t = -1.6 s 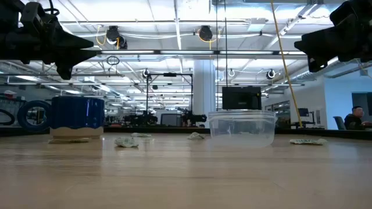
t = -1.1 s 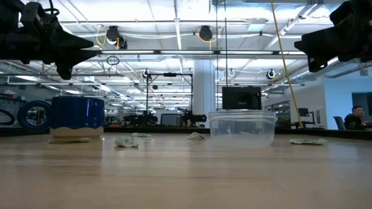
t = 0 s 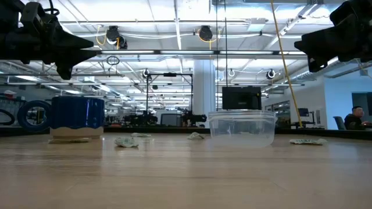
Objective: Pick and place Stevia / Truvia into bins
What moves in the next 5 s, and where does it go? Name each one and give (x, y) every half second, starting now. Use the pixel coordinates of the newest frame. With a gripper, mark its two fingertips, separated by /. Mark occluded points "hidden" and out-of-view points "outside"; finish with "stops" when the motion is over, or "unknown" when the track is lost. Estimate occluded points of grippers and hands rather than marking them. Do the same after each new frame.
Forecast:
robot's left gripper: (97, 53)/(94, 45) (97, 53)/(94, 45) (97, 53)/(94, 45) (98, 47)/(95, 37) (98, 49)/(96, 39) (96, 25)/(95, 16) (140, 48)/(144, 43) (173, 67)/(178, 63) (177, 71)/(182, 69) stops
robot's right gripper: (303, 58)/(297, 62) (303, 58)/(297, 62) (303, 58)/(297, 62) (303, 58)/(297, 62) (303, 57)/(297, 61) (298, 33)/(293, 36) (267, 58)/(267, 60) (260, 96)/(262, 94) (249, 130)/(251, 128) (249, 146)/(251, 144) (242, 125)/(242, 125)

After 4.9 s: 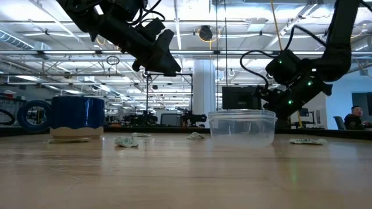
pale green sweetener packet: (245, 135) (242, 128) (239, 121) (242, 137) stops
pale green sweetener packet: (141, 135) (141, 135) (141, 135) (141, 135) (141, 135) (141, 135) (142, 135) (144, 135) (144, 135) (144, 135) (149, 135)
robot's left gripper: (176, 72)/(181, 70) (176, 72)/(181, 70) (179, 69)/(184, 66) (165, 104)/(171, 102) (145, 122)/(151, 121) (132, 130)/(139, 129) (131, 136)/(137, 136) (139, 132)/(140, 132) (150, 120)/(151, 120) (139, 130)/(145, 130) (145, 134)/(147, 134)
robot's right gripper: (249, 137)/(249, 136) (237, 86)/(237, 86) (249, 120)/(248, 120) (232, 95)/(226, 93) (218, 68)/(214, 65) (213, 66)/(210, 63) (214, 68)/(211, 65) (215, 72)/(213, 70) (221, 86)/(220, 83) (228, 87)/(226, 83) (235, 86)/(234, 82)

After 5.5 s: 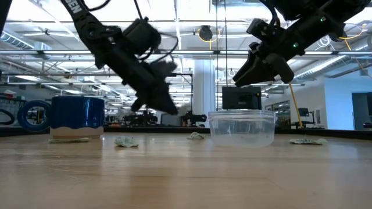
clear plastic container: (242, 128) (242, 128) (242, 128) (242, 128) (242, 128) (240, 128) (234, 128) stops
pale green sweetener packet: (244, 139) (244, 139) (244, 139) (244, 139) (244, 139) (243, 139) (236, 138) stops
pale green sweetener packet: (181, 111) (222, 113) (244, 132) (244, 138) (244, 138) (242, 137) (236, 137) stops
pale green sweetener packet: (308, 142) (308, 142) (308, 142) (308, 142) (307, 142) (299, 135) (276, 101) (244, 79) (237, 108) (230, 137) (230, 137)
robot's left gripper: (180, 114)/(180, 113) (231, 81)/(232, 80) (233, 103)/(237, 102) (187, 35)/(189, 34) (175, 27)/(176, 27) (168, 36)/(170, 37) (168, 37)/(169, 37) (166, 38)/(168, 38) (158, 44)/(159, 43) (136, 35)/(136, 34) (112, 14)/(111, 12)
robot's right gripper: (237, 88)/(236, 84) (265, 89)/(261, 86) (269, 80)/(265, 80) (309, 121)/(303, 121) (313, 148)/(309, 147) (310, 148)/(309, 148) (279, 94)/(279, 94) (245, 89)/(245, 89) (232, 97)/(229, 95) (199, 79)/(198, 79) (198, 123)/(196, 121)

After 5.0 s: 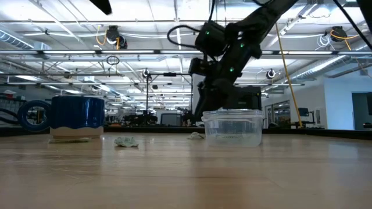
pale green sweetener packet: (196, 136) (196, 136) (195, 136) (194, 134) (194, 134) (202, 119) (244, 89) (230, 111) (228, 128) (229, 134) (229, 134)
robot's left gripper: (112, 14)/(111, 12) (83, 1)/outside outside outside outside outside outside outside outside (90, 20)/(88, 19) (117, 62)/(117, 61)
robot's right gripper: (198, 123)/(196, 121) (199, 119)/(196, 118) (193, 123)/(191, 122) (203, 141)/(197, 139) (201, 140)/(198, 139) (202, 122)/(200, 120) (259, 105)/(250, 106) (246, 125)/(238, 122) (238, 124)/(229, 122) (223, 61)/(214, 64) outside/(230, 3)

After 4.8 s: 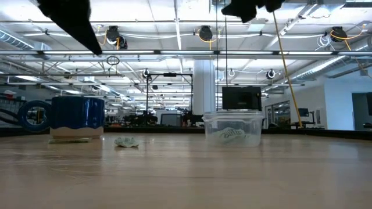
robot's left gripper: (103, 54)/(103, 54) (128, 64)/(126, 63) (115, 75)/(114, 73) (76, 131)/(75, 133) (66, 138)/(65, 141) (64, 131)/(63, 134) (65, 132)/(64, 135) (69, 142)/(68, 145) (73, 144)/(72, 144) (73, 127)/(69, 130) (61, 140)/(56, 146)
robot's right gripper: (234, 8)/(225, 17) outside/(238, 14) (241, 31)/(233, 38) (229, 19)/(224, 25) (229, 24)/(225, 31) (231, 31)/(227, 38) stops

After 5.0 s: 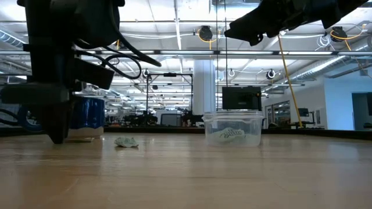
pale green sweetener packet: (74, 139) (76, 136) (102, 123) (165, 94) (211, 85) (228, 108) (232, 133) stops
robot's left gripper: (61, 140)/(56, 146) (65, 140)/(61, 145) (75, 142)/(75, 142) (150, 95)/(150, 95) (218, 75)/(218, 75) (217, 109)/(217, 109) (215, 102)/(217, 105) (173, 58)/(172, 55) (64, 90)/(55, 82) outside outside
robot's right gripper: (231, 31)/(227, 38) (231, 31)/(227, 38) (231, 31)/(227, 38) (252, 22)/(243, 35) (282, 18)/(270, 33) (283, 21)/(272, 37) (282, 20)/(272, 37) outside/(258, 5) outside stops

